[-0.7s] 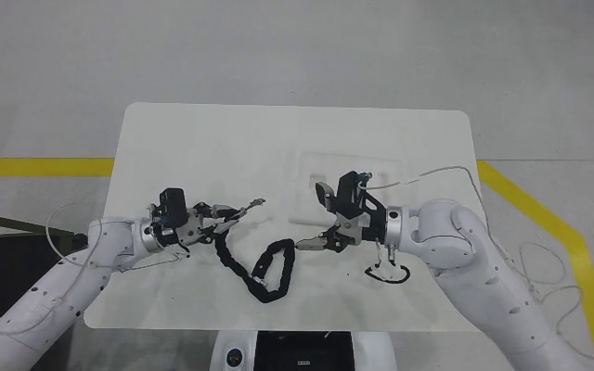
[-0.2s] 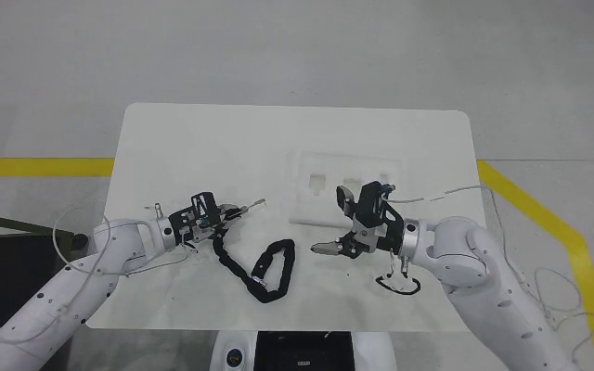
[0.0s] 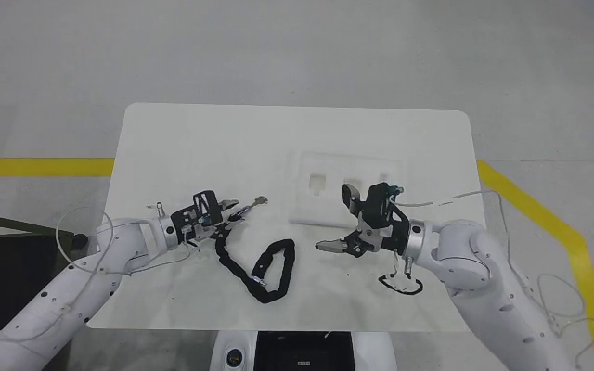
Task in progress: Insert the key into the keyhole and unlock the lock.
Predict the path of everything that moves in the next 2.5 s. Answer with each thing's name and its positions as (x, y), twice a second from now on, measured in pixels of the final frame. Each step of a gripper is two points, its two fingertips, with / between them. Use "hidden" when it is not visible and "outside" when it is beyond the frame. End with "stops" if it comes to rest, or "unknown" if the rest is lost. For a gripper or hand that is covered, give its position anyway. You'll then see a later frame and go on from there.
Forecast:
robot's left gripper: (237, 200)/(245, 222) (200, 151)/(225, 207) (153, 108)/(192, 169) (150, 104)/(191, 165) stops
robot's right gripper: (317, 251)/(336, 192) (349, 208)/(383, 156) (395, 182)/(442, 134) (407, 175)/(459, 127) stops

